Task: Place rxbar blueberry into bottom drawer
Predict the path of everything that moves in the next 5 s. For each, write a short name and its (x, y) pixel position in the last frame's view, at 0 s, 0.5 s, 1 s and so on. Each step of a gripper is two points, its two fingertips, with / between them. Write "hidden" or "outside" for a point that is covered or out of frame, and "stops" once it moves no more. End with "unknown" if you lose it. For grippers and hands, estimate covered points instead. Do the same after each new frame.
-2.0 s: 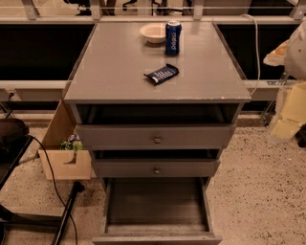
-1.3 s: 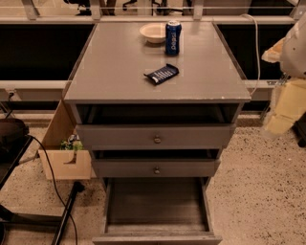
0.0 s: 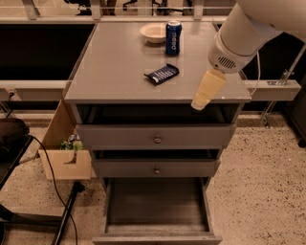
robot gripper with yellow fingers: (197, 108)/(210, 48) (197, 108)/(211, 48) (189, 104)/(203, 47) (177, 98)/(190, 46) (160, 91)/(175, 44) (149, 89)/(163, 44) (141, 90)/(156, 48) (139, 91)/(154, 50) (138, 91)/(152, 52) (146, 86)/(154, 68) (151, 83)/(154, 78)

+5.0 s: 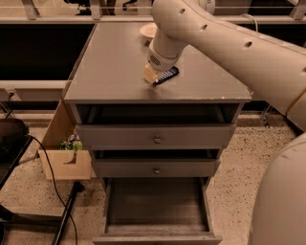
dark blue rxbar blueberry bar: (162, 74) (162, 74) (162, 74) (160, 75) (159, 76) (160, 74) (162, 69) (159, 60) (159, 48) (166, 41) (178, 44)
robot gripper with yellow fingers: (151, 83)/(154, 78) (142, 87)/(151, 65) (143, 86)/(150, 70) (146, 84)/(149, 77) (147, 83)/(149, 79) (147, 80)/(149, 76) (148, 68)/(150, 65) (152, 54)/(154, 50) (156, 38)/(158, 35) (163, 29)/(164, 26) (175, 30)/(175, 26)

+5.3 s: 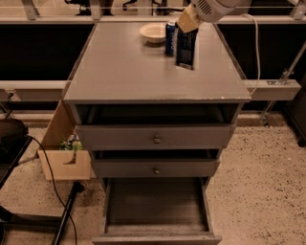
dark blue rxbar blueberry bar: (186, 46) (190, 55) (186, 65) (190, 71) (194, 81) (195, 95) (190, 110) (187, 133) (184, 143) (181, 150) (177, 158)
robot gripper with yellow fingers: (183, 32)/(181, 27) (189, 42)/(186, 36) (186, 51)/(183, 45) (190, 58)/(187, 51) (194, 68)/(191, 61) (195, 84)/(192, 77) (194, 100)/(190, 92) (188, 125)/(184, 119) (186, 134)/(183, 128) (183, 143)/(180, 137) (180, 153)/(176, 147)

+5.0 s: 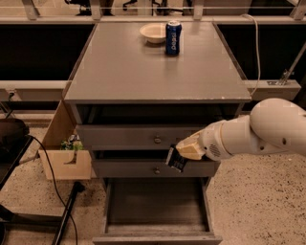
dark blue rxbar blueberry bar: (177, 158) (171, 167) (166, 173) (163, 181) (161, 187) (161, 191) (163, 192) (167, 191) (169, 192) (171, 193) (173, 195)
robot gripper with yellow fingers: (180, 153)/(176, 147) (172, 162)/(170, 156) (167, 170)/(164, 165) (164, 178)/(161, 173) (162, 184)/(160, 179) (162, 188)/(160, 184) (163, 190)/(160, 186) (166, 190)/(164, 185) (169, 189)/(167, 185) (172, 190)/(170, 186) (174, 192)/(172, 188)

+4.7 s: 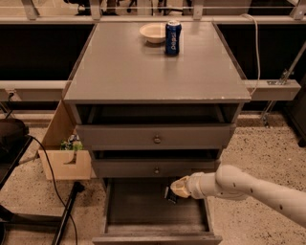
dark blue rxbar blueberry bar: (172, 194) (174, 196) (175, 198) (175, 196) (171, 196) (168, 195) (166, 196) (166, 198) (166, 200) (166, 203) (166, 205)
robot gripper with yellow fingers: (173, 190)/(171, 187) (174, 192)/(172, 189) (176, 194)/(174, 191) (175, 194)/(173, 191) (172, 194)/(170, 190) (170, 194)/(168, 190) (168, 195)/(166, 191) (168, 196)/(166, 193) (167, 199)/(166, 196) (167, 202)/(166, 199) (168, 205)/(166, 202)

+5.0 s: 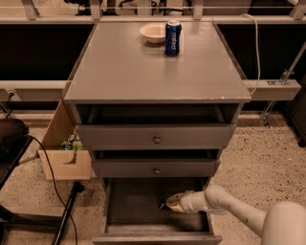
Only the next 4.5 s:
robot gripper with yellow fingers: (168, 205)/(166, 202) (168, 206)/(167, 203) (168, 208)/(168, 205) (168, 209)/(168, 206) (168, 210)/(168, 207) (168, 213)/(168, 209) (168, 215)/(168, 211) (169, 217)/(169, 212) stops

